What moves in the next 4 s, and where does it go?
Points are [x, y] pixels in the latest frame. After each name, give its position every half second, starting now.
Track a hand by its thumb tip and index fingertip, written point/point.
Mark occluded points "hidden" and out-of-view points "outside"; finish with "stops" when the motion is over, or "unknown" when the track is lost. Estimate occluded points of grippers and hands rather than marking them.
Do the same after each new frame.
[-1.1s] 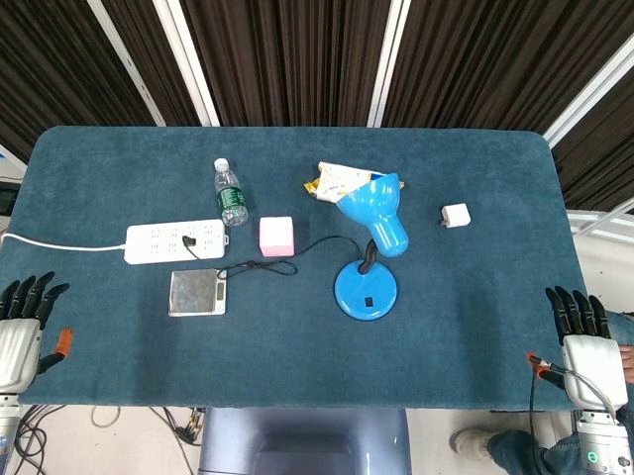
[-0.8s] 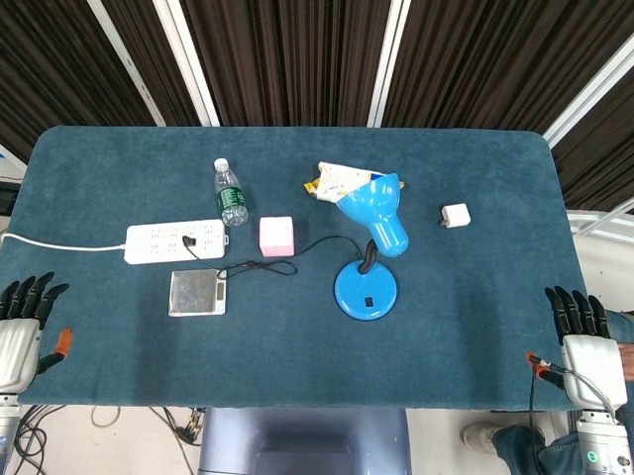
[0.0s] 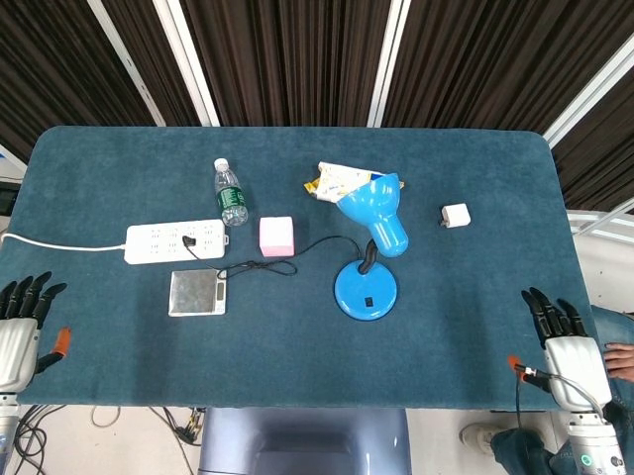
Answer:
right robot hand: [510, 357]/[523, 291] [465, 337]/[463, 278] [416, 334]/[403, 287] [399, 336]/[384, 292] [390, 339]/[375, 295] [384, 343]/[369, 299] [384, 346]/[368, 301] [385, 346]/[369, 301] [424, 338]/[415, 285]

